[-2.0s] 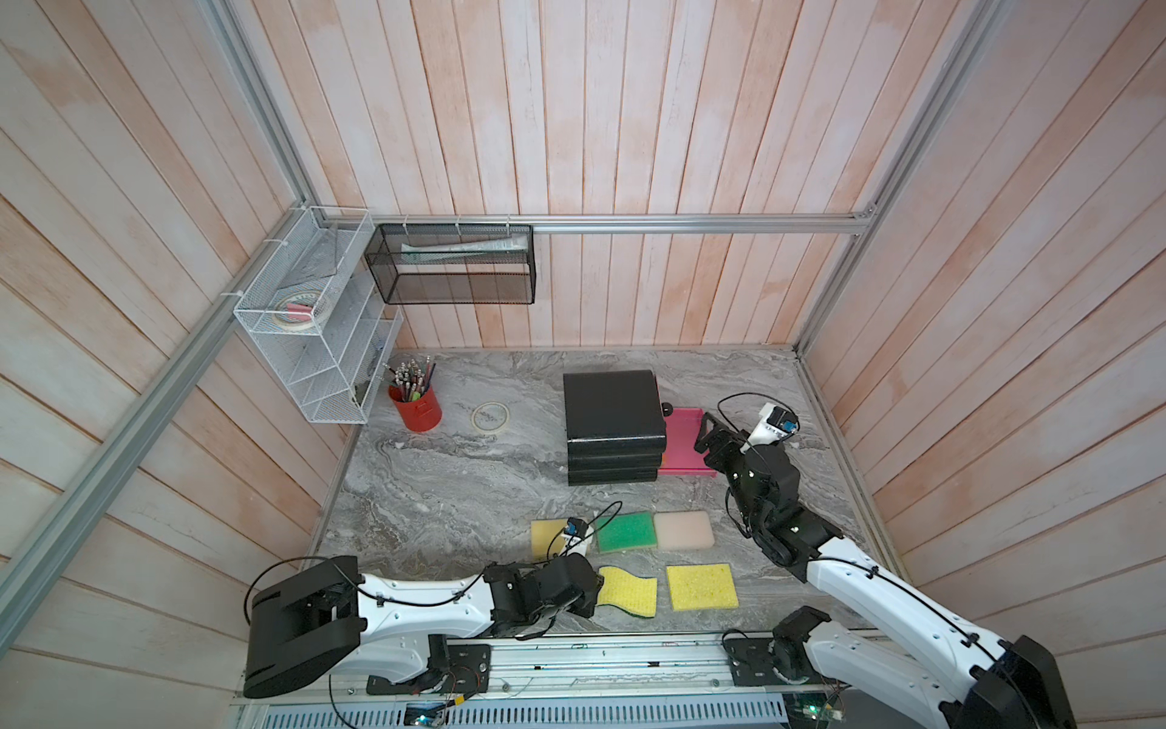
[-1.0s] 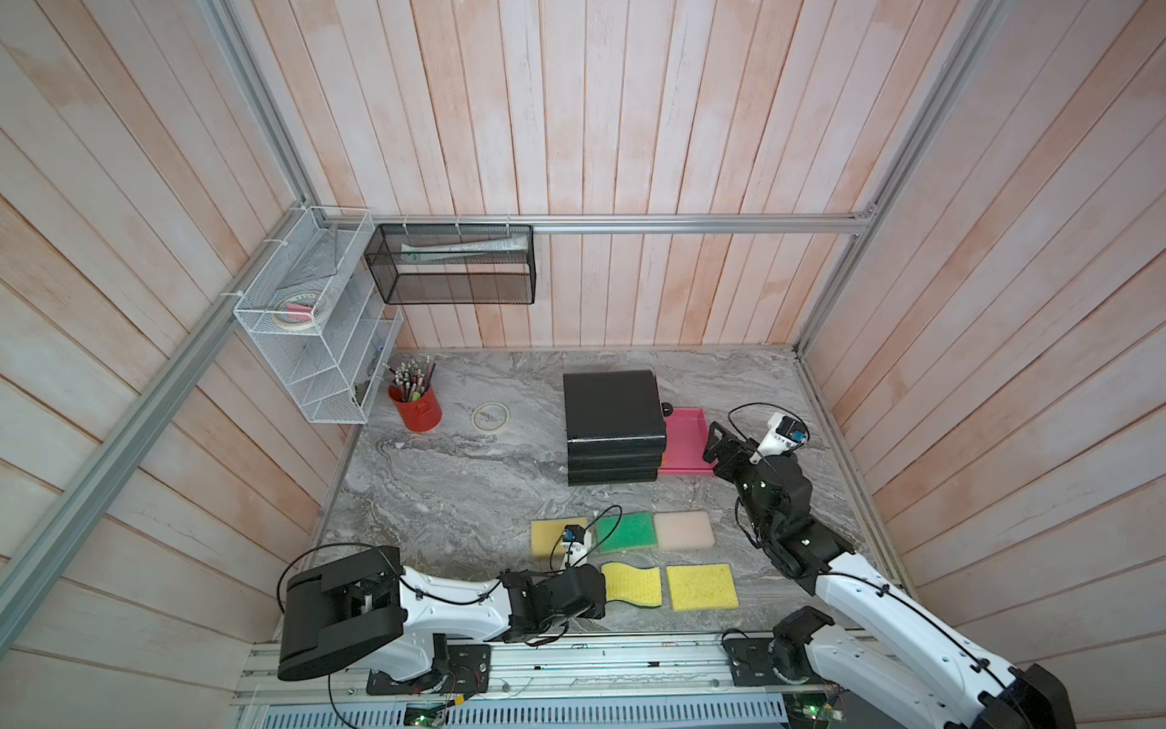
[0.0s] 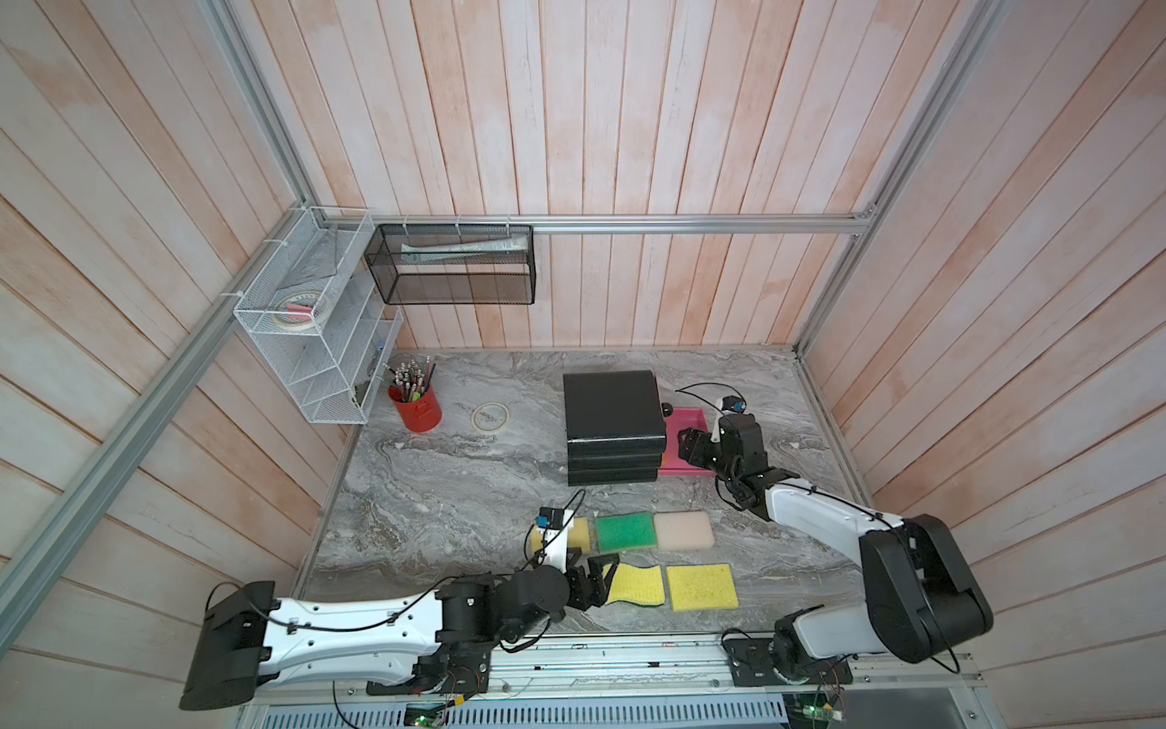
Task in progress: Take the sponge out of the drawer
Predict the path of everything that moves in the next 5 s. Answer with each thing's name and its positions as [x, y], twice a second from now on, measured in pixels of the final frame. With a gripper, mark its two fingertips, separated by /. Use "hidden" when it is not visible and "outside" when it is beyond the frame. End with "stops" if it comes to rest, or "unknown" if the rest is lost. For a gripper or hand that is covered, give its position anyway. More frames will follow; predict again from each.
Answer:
orange sponge: hidden hidden hidden hidden [718, 417] [689, 417] [666, 422] [653, 425] [649, 425] [636, 430] [613, 460]
robot's left gripper: [581, 550]/[617, 558] [553, 534]/[590, 543] [549, 533]/[587, 541] [545, 536]/[583, 544] [559, 531]/[598, 544] [609, 490]/[648, 513] [621, 465]/[656, 484] [615, 443]/[644, 456] [627, 445]/[646, 454] [639, 448]/[639, 448] [611, 445]/[612, 446]
robot's right gripper: [679, 433]/[708, 441] [658, 438]/[681, 443] [652, 437]/[665, 440] [669, 432]/[670, 432] [725, 422]/[726, 422] [703, 426]/[703, 427] [680, 433]/[680, 433] [667, 434]/[667, 435] [660, 437]/[660, 437] [652, 439]/[652, 439] [669, 420]/[671, 425]

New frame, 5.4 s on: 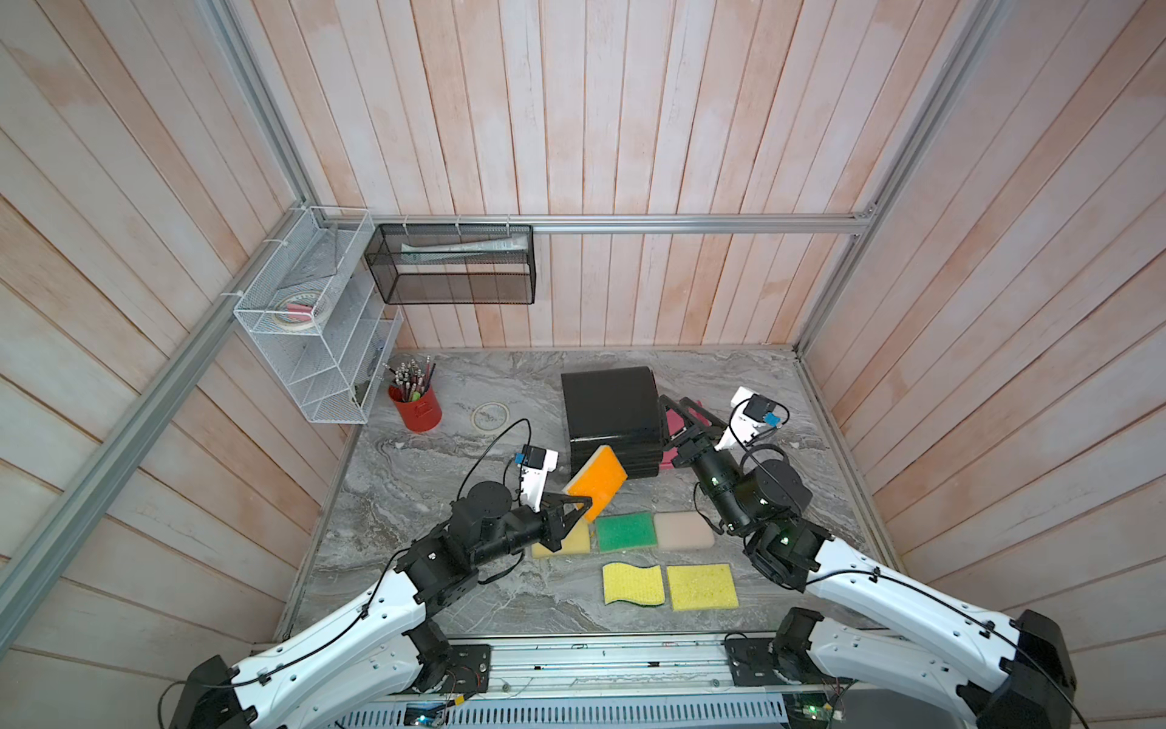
orange sponge: [594, 483] [572, 556] [563, 593] [563, 594] [564, 588] stops
robot's left gripper: [590, 501]/[590, 502] [562, 584]/[562, 584] [554, 608]/[555, 608] [549, 607]/[550, 607] [544, 595]/[545, 595] [545, 597]/[551, 597] [535, 596]/[550, 598] [529, 595]/[549, 597] [526, 584]/[553, 586] [537, 550]/[571, 554] [533, 474]/[577, 475]
robot's right gripper: [661, 397]/[681, 400] [656, 411]/[679, 412] [658, 416]/[681, 416] [662, 419]/[685, 420] [666, 423]/[687, 424] [668, 425]/[690, 427] [667, 425]/[688, 427] [668, 424]/[689, 426] [668, 424]/[689, 427] [683, 416]/[710, 423] [730, 411]/[762, 430]

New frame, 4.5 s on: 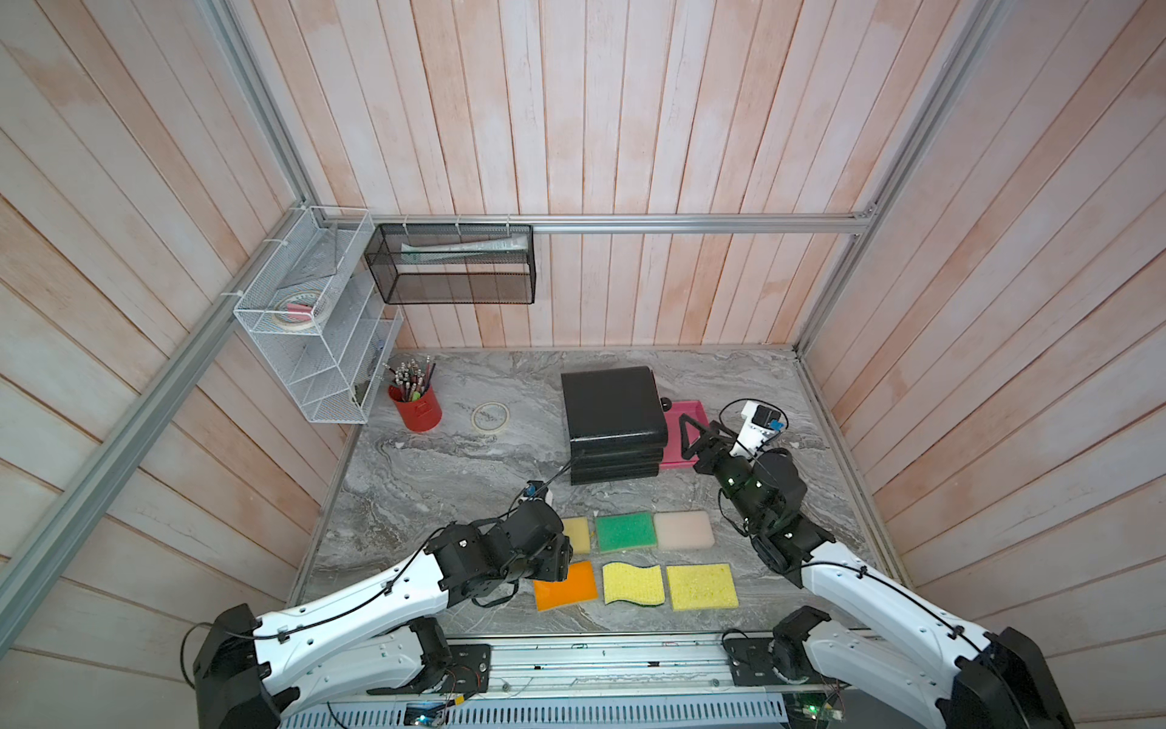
pink drawer: [672, 436] [672, 436] [672, 436] [672, 436] [671, 436] [664, 436] [650, 437] [636, 438] [623, 439] hidden hidden
robot's left gripper: [537, 550]/[570, 555] [533, 474]/[577, 475] [511, 430]/[551, 427] [532, 424]/[567, 426] [542, 417]/[574, 421] [551, 415]/[582, 419] [556, 416]/[585, 420] stops
robot's right gripper: [683, 416]/[709, 423] [730, 411]/[762, 430] [738, 414]/[770, 436] [743, 434]/[770, 457] [728, 435]/[754, 454] [708, 437]/[735, 453] [691, 438]/[718, 453] [676, 442]/[704, 455] [666, 442]/[693, 455] [658, 444]/[684, 457] [652, 448]/[675, 461]

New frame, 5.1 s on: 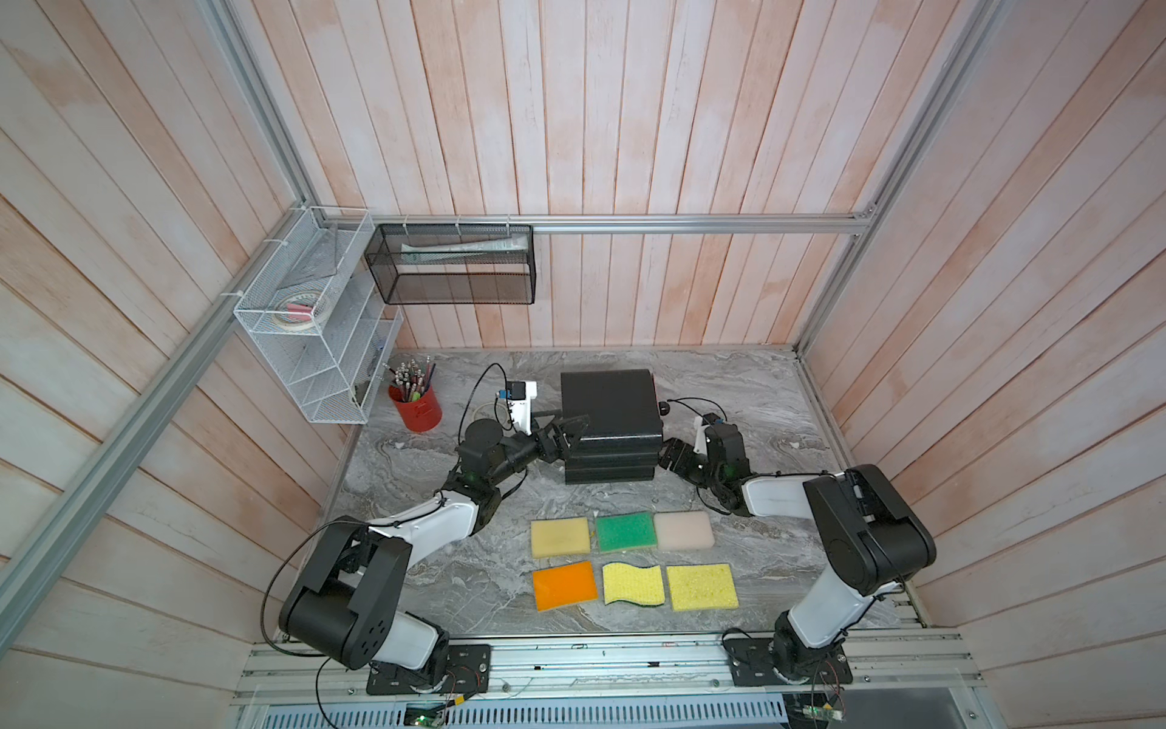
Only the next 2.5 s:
robot's left gripper: [562, 412]/[589, 419] [530, 404]/[562, 412] [425, 451]/[474, 440] [413, 465]/[460, 454] [414, 442]/[460, 434] [417, 444]/[462, 436]
robot's right gripper: [653, 448]/[676, 461] [683, 423]/[711, 436] [756, 415]/[798, 438] [777, 438]/[821, 464] [764, 447]/[810, 464] [756, 442]/[803, 454]

